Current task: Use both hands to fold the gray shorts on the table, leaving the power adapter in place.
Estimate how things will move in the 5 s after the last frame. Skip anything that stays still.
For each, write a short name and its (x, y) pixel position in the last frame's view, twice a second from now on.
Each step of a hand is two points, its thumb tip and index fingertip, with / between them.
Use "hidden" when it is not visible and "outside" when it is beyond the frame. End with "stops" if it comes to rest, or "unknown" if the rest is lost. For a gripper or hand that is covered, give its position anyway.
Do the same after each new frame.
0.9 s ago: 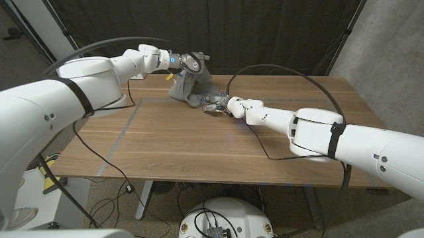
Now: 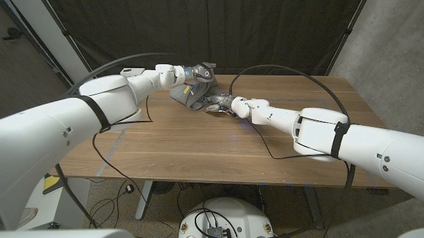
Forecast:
gray shorts: (196, 90) (198, 91) (200, 94) (202, 97) stops
left robot hand: (212, 69)/(216, 65) (216, 69)/(219, 63) (215, 68)/(220, 61) (213, 66)/(218, 58) (208, 62)/(212, 53) (200, 56)/(202, 45) (190, 53)/(188, 39) (181, 50)/(174, 34) (171, 51)/(164, 34) (162, 57)/(162, 43) (155, 61)/(161, 50)
right robot hand: (205, 110)/(203, 102) (207, 112)/(202, 104) (210, 113)/(205, 103) (216, 105)/(208, 95) (218, 95)/(211, 86) (225, 87)/(222, 76) (231, 80)/(229, 71) (237, 73)/(237, 65) (244, 70)/(246, 62) (254, 73)/(256, 62) (262, 75)/(264, 62)

